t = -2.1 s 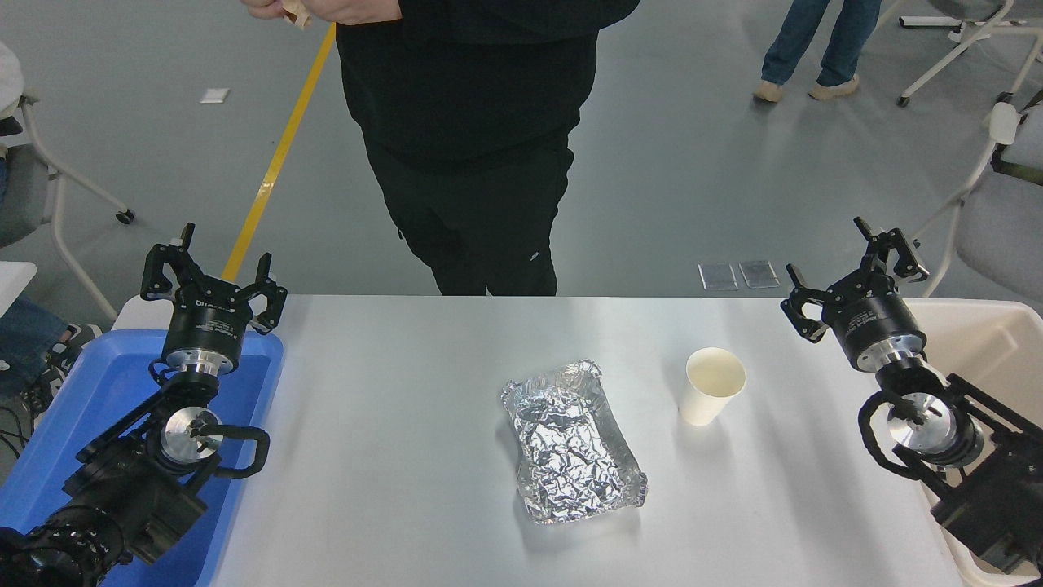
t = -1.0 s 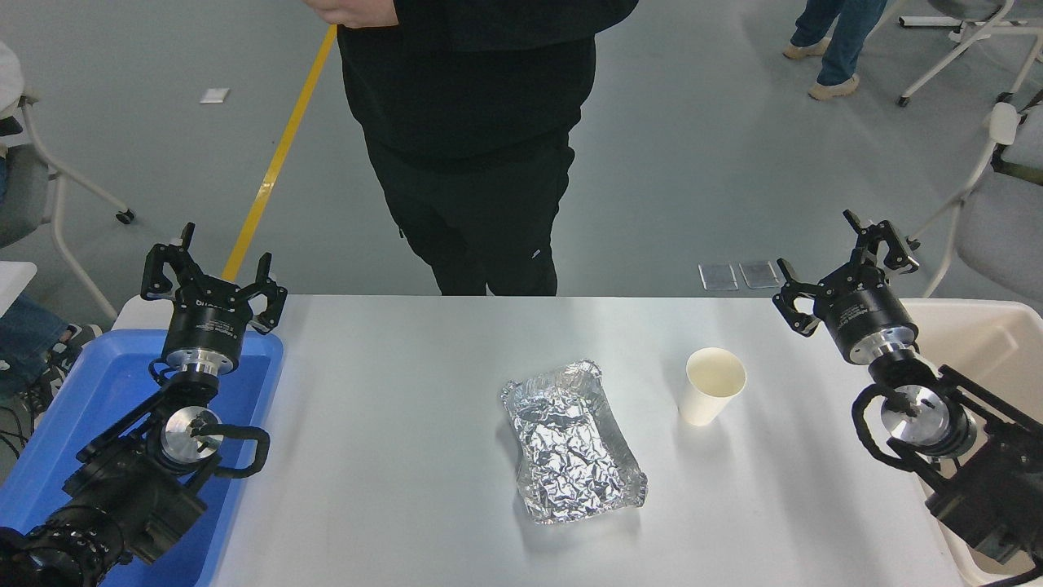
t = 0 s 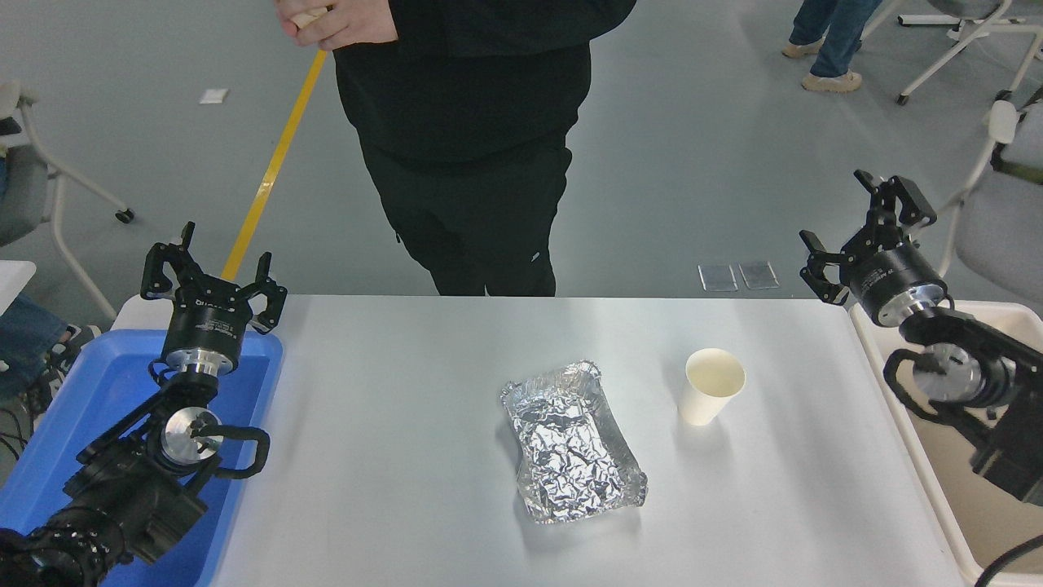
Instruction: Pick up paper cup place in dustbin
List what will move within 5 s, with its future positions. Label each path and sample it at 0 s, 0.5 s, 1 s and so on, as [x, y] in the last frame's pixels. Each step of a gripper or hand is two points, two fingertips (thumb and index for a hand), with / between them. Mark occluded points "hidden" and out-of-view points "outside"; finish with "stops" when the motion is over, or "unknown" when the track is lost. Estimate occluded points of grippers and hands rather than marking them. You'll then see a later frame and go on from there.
crumpled brown paper ball: [310, 18] hidden hidden hidden hidden hidden hidden hidden hidden [557, 217] [650, 397]
left hand: [305, 11]/[297, 33] [312, 3]/[315, 27] [310, 2]/[321, 20] outside outside outside [312, 5]/[318, 31] [286, 20]/[279, 49] [318, 55]/[308, 69] [384, 73]/[379, 86] [407, 70]/[402, 83]
right hand: [305, 5]/[297, 36] [306, 4]/[294, 21] [305, 0]/[295, 8] outside [374, 0]/[366, 11] [377, 0]/[368, 8] [317, 0]/[303, 9] [288, 25]/[279, 43] [302, 150]/[306, 161] [529, 210]/[540, 229] [574, 252]/[578, 268]
robot's right gripper: [853, 177]/[803, 231] [821, 204]/[819, 266] [818, 232]/[859, 283] [748, 291]/[813, 314] [723, 338]/[788, 354] [720, 354]/[785, 369] [716, 352]/[780, 368] [709, 341]/[772, 361] [732, 286]/[775, 329] [837, 185]/[828, 250] [946, 163]/[897, 225]

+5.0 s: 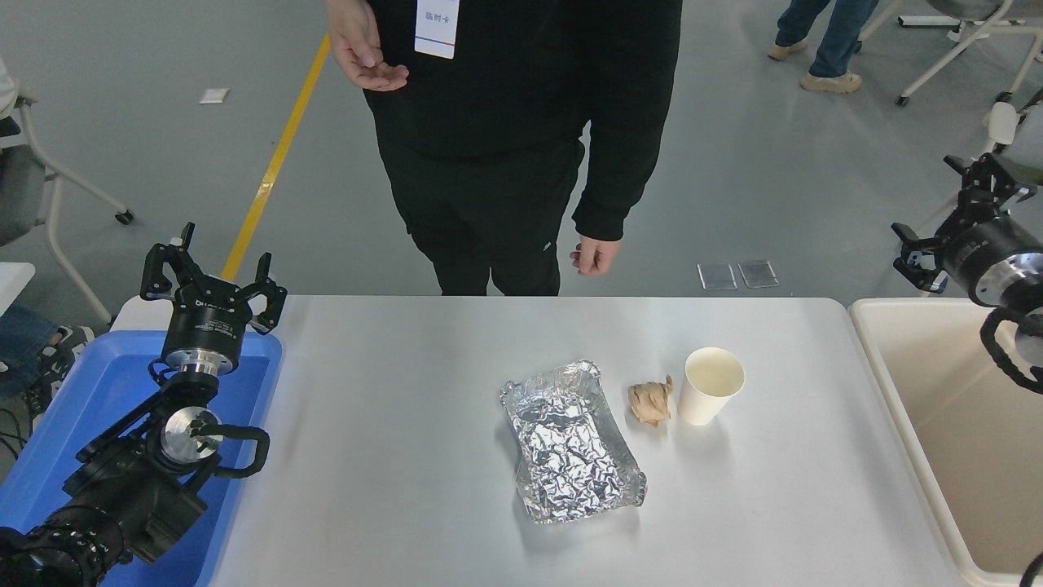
white paper cup: [712, 386] [712, 386] [712, 386] [712, 386] [712, 386] [711, 386] [714, 350] [744, 255] [815, 149] [913, 175] [1017, 274]
crumpled brown paper ball: [652, 401] [666, 456] stops
left hand: [407, 70]/[402, 83] [356, 114]/[348, 135] [375, 100]/[371, 116] [370, 88]/[368, 101] outside outside [155, 122]/[143, 134] [106, 146]/[98, 161] [67, 161]/[60, 174] outside [46, 78]/[41, 85]
right hand: [575, 253]/[579, 269] [582, 237]/[587, 250] [558, 207]/[556, 219] [520, 98]/[508, 110] [429, 58]/[417, 72] [305, 170]/[292, 179] [295, 200]/[277, 212] [316, 154]/[301, 174] [284, 72]/[269, 98] [253, 21]/[232, 53] [272, 33]/[247, 65]
robot's right gripper: [947, 163]/[898, 225] [843, 223]/[827, 286] [804, 258]/[841, 308] [736, 342]/[794, 370] [719, 373]/[777, 393] [746, 388]/[746, 388] [734, 366]/[734, 366] [769, 251]/[769, 251] [819, 153]/[819, 153] [962, 167]/[962, 167] outside

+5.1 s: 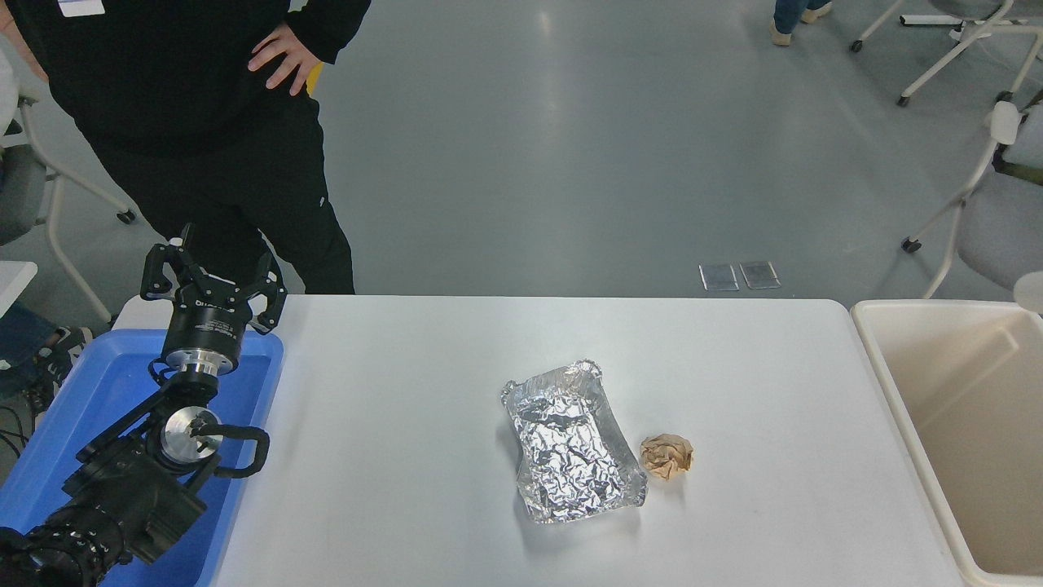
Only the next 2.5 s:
robot's right gripper: outside outside outside [968, 248]/[1010, 302] [759, 170]/[819, 201] [671, 272]/[745, 294]

